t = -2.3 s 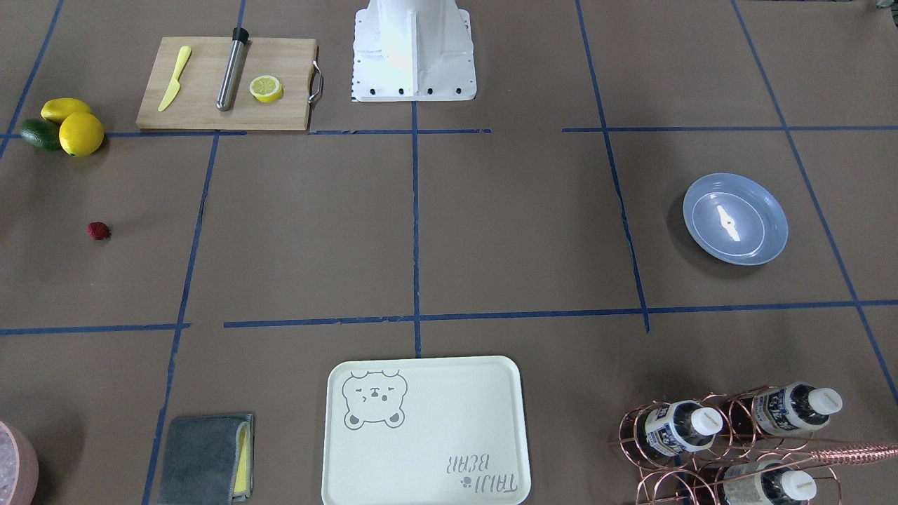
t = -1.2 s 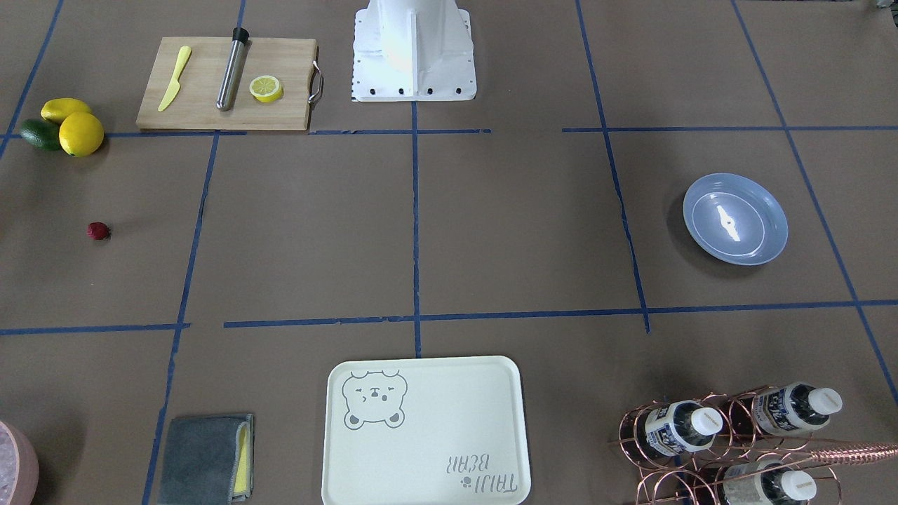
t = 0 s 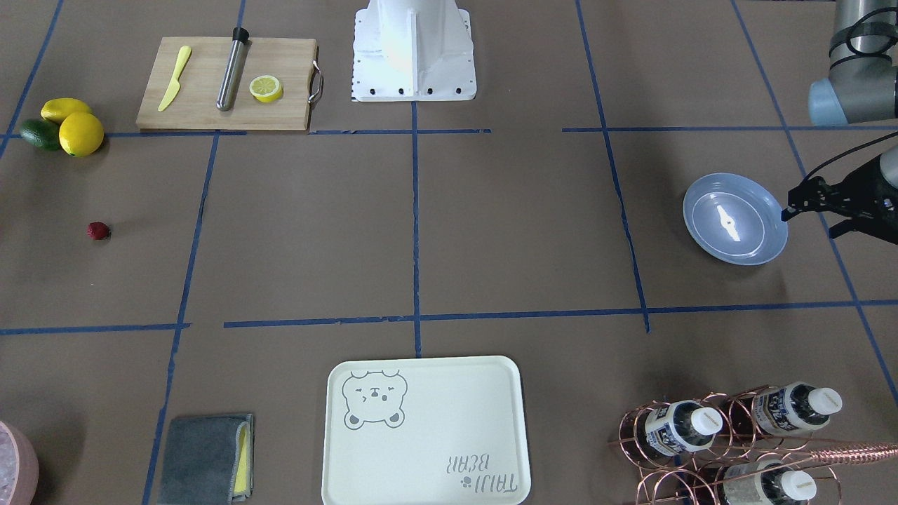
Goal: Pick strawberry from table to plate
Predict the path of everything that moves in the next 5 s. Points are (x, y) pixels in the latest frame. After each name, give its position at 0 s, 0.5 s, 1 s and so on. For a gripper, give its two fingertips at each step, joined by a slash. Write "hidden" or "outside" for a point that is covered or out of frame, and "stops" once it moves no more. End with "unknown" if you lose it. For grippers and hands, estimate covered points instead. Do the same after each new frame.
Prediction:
blue plate: (735, 219) (733, 218) (730, 218) (716, 216) (597, 202) (479, 188) (402, 185) (405, 198) (408, 206) stops
robot's left gripper: (830, 233)/(785, 216) (796, 232)/(755, 218) (785, 232)/(749, 219) (760, 226)/(755, 225) (700, 209)/(698, 208) (544, 188)/(542, 188) (446, 177)/(444, 177) (451, 193)/(449, 193) (459, 196)/(457, 196) (465, 189)/(442, 188) (466, 180)/(436, 177)
robot's right gripper: outside outside outside outside outside outside outside outside outside outside (52, 176)/(0, 185)

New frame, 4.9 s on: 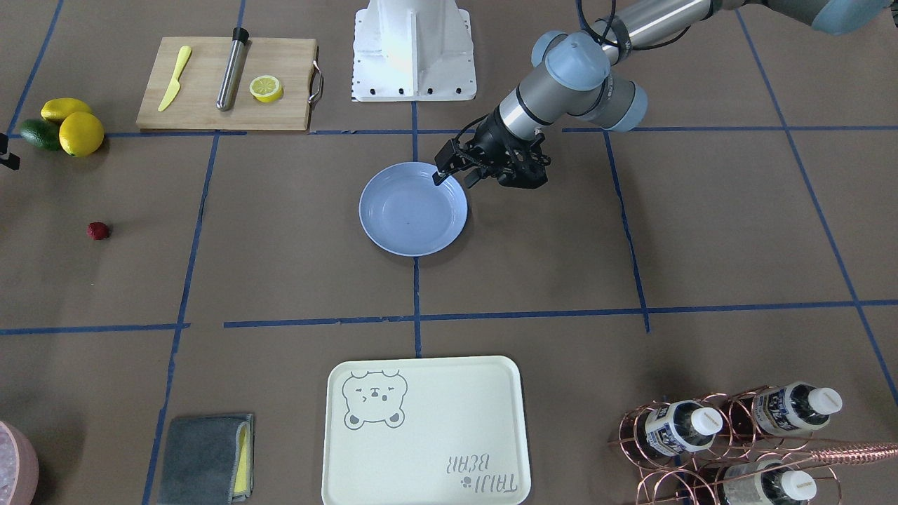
red strawberry: (98, 230) (98, 230) (98, 230) (98, 230) (98, 230) (104, 229) (171, 211) (239, 194) (316, 180) (398, 187) (402, 199)
robot's left gripper: (465, 181)/(436, 178) (467, 177)/(437, 173) (467, 176)/(436, 172) (468, 176)/(437, 172) (468, 177)/(437, 173) (468, 177)/(437, 173) (468, 176)/(437, 172) (480, 182)/(450, 178) (504, 175)/(475, 171) (509, 176)/(480, 173) (511, 177)/(482, 174)
robot's right gripper: (41, 172)/outside (105, 196)/(54, 200) (118, 217)/(67, 219) (123, 230)/(76, 231) (123, 229)/(78, 230) (112, 230)/(94, 230) (160, 208)/(143, 209) (314, 180)/(298, 180) (395, 181)/(380, 179) (411, 192)/(395, 191) (419, 206)/(403, 204)

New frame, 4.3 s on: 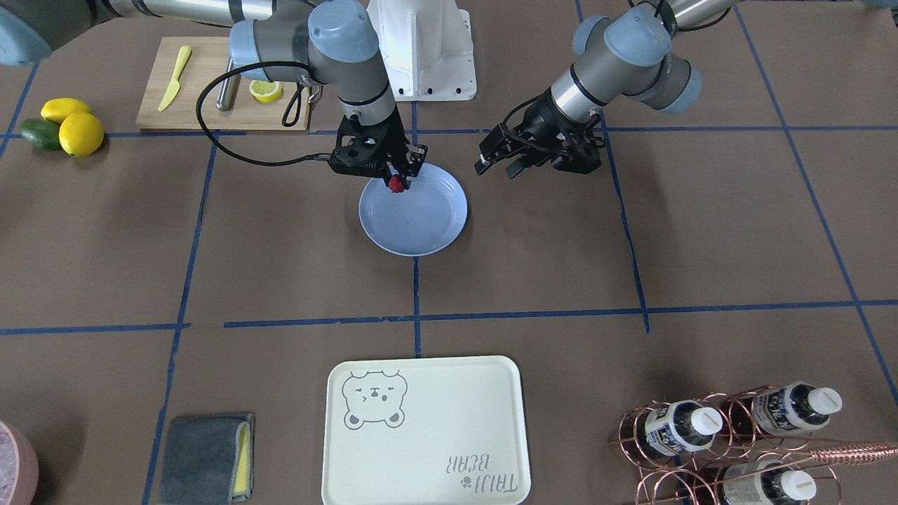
red strawberry: (397, 184) (401, 195) (404, 207) stops
robot's left gripper: (508, 175)/(478, 172) (511, 177)/(482, 174) (511, 178)/(482, 175) (511, 178)/(482, 175) (512, 178)/(482, 176) (512, 179)/(482, 176) (512, 179)/(482, 176) (511, 178)/(482, 175) (512, 177)/(483, 174) (537, 181)/(508, 177) (615, 189)/(584, 180)
robot's right gripper: (408, 188)/(393, 187) (419, 202)/(404, 200) (416, 212)/(401, 210) (416, 213)/(400, 211) (416, 214)/(401, 212) (417, 213)/(402, 211) (417, 212)/(402, 210) (425, 211)/(395, 207) (436, 202)/(391, 198) (391, 182)/(345, 179) (241, 175)/(192, 175)

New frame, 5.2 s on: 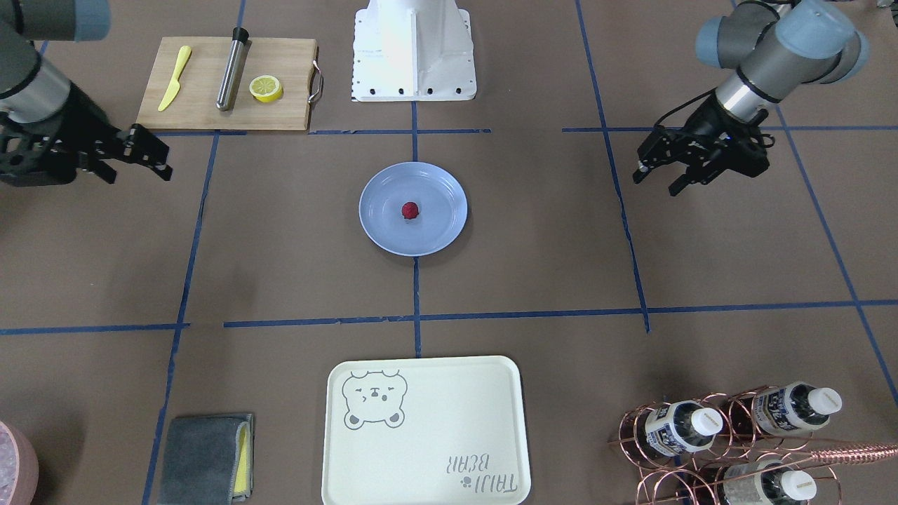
robot's left gripper: (668, 193)/(635, 181) (813, 193)/(772, 177) outside/(865, 152) outside/(871, 142) outside/(873, 135) outside/(888, 135) outside/(894, 132) outside/(892, 151) outside outside outside
robot's right gripper: (169, 176)/(117, 179) (27, 177)/outside outside outside outside outside outside outside stops

